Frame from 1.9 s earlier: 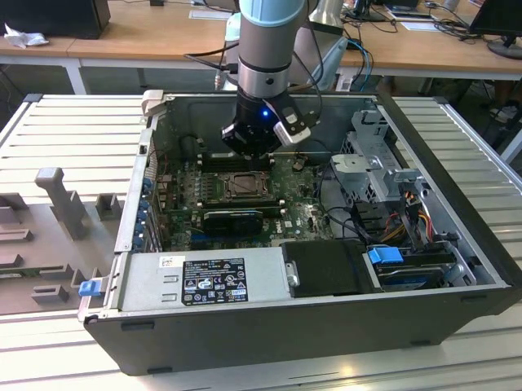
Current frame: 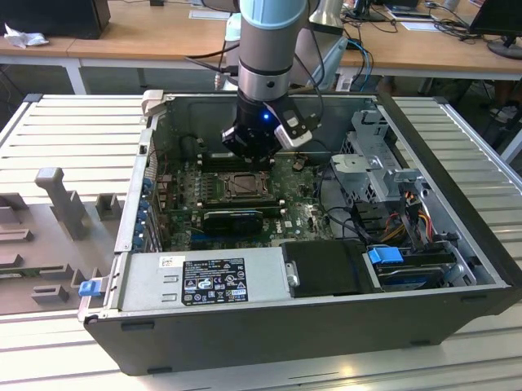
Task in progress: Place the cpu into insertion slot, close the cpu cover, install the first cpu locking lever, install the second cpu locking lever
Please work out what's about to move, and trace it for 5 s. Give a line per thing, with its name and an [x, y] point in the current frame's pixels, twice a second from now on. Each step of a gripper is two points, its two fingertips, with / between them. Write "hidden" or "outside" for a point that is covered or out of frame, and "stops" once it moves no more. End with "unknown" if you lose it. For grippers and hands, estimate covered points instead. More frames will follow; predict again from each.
gripper: [254, 171]/[254, 171] [254, 172]/[254, 172] [254, 174]/[254, 174] [254, 175]/[254, 175] [255, 176]/[254, 176] [255, 174]/[255, 174] [255, 176]/[255, 176] [256, 179]/[256, 179] stops

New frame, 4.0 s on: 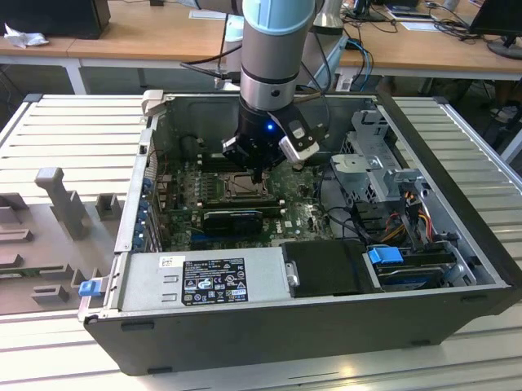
gripper: [256, 181]/[256, 181] [256, 180]/[256, 180] [257, 181]/[256, 181] [257, 183]/[256, 183] [257, 186]/[257, 186] [256, 187]/[256, 187] [253, 190]/[252, 190] [239, 194]/[239, 194] [234, 197]/[234, 197] [230, 197]/[230, 197] [228, 199]/[227, 199]

